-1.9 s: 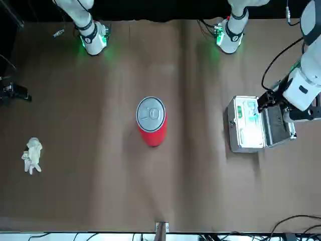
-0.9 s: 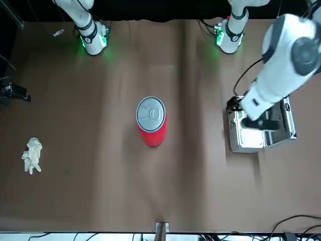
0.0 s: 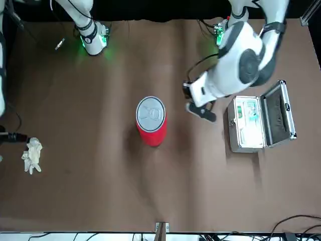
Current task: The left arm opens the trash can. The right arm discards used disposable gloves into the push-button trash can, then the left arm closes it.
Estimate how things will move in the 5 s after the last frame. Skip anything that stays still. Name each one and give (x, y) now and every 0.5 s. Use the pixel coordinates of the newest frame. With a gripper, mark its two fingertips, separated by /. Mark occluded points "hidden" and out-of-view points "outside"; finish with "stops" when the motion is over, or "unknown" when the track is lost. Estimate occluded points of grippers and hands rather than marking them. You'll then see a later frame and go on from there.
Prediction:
white disposable glove: (33, 155) (33, 155) (33, 155) (32, 156) (31, 157) (31, 158) (29, 153) (34, 145) (63, 138) (97, 123) (125, 115)
left gripper: (30, 141)/(30, 139) (34, 152)/(33, 148) (39, 153)/(39, 149) (38, 154)/(38, 149) (35, 155)/(35, 151) (32, 154)/(32, 151) (27, 149)/(27, 146) (32, 139)/(32, 136) (61, 134)/(61, 131) (96, 120)/(95, 117) (124, 112)/(124, 109)
right gripper: (186, 99)/(188, 97) (162, 98)/(164, 96) (143, 102)/(145, 101) (140, 108)/(142, 106) (140, 110)/(142, 109) (140, 111)/(142, 110) (140, 111)/(142, 110) (142, 107)/(144, 105) (150, 106)/(152, 105) (170, 111)/(172, 109) (197, 108)/(199, 106)

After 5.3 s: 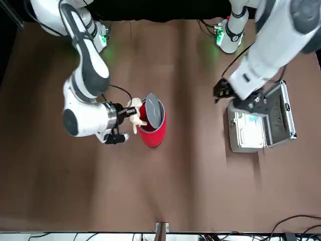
white disposable glove: (136, 114) (138, 114) (141, 114) (143, 114) (144, 114) (145, 120) (147, 126) hidden hidden hidden hidden
left gripper: (136, 111)/(135, 109) (140, 114)/(139, 112) (144, 117)/(143, 114) (147, 120)/(146, 117) (147, 121)/(147, 117) (148, 124)/(148, 118) (146, 125)/(147, 118) (135, 126)/(137, 118) (110, 133)/(114, 126) (81, 138)/(83, 134) (59, 131)/(59, 128)
right gripper: (215, 102)/(217, 101) (227, 101)/(229, 99) (238, 99)/(240, 97) (249, 97)/(251, 96) (249, 97)/(251, 96) (248, 97)/(250, 96) (248, 97)/(250, 96) (245, 96)/(247, 95) (228, 95)/(230, 94) (197, 96)/(199, 94) (171, 97)/(173, 96)

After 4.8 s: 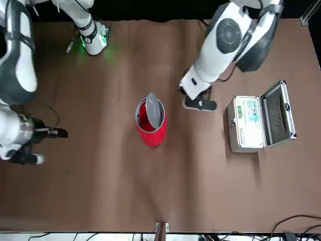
left gripper: (67, 136)/(67, 133) (48, 124)/(48, 121) (38, 113)/(39, 110) (18, 109)/(19, 106) (25, 102)/(26, 99) (26, 101)/(27, 98) (28, 100)/(29, 97) (27, 99)/(28, 97) stops
right gripper: (182, 96)/(184, 95) (155, 99)/(157, 97) (147, 100)/(149, 98) (143, 103)/(145, 102) (141, 105)/(143, 104) (141, 107)/(143, 106) (140, 109)/(142, 107) stops

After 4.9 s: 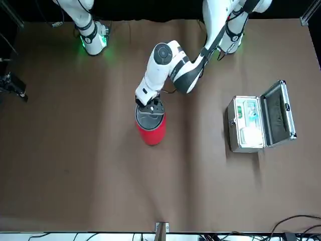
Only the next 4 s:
right gripper: (140, 110)/(142, 109) (140, 110)/(142, 109) (140, 110)/(142, 109) (141, 110)/(143, 109) (153, 109)/(155, 108) (165, 108)/(167, 106) (188, 108)/(190, 107) (221, 113)/(223, 111) (236, 115)/(238, 114)

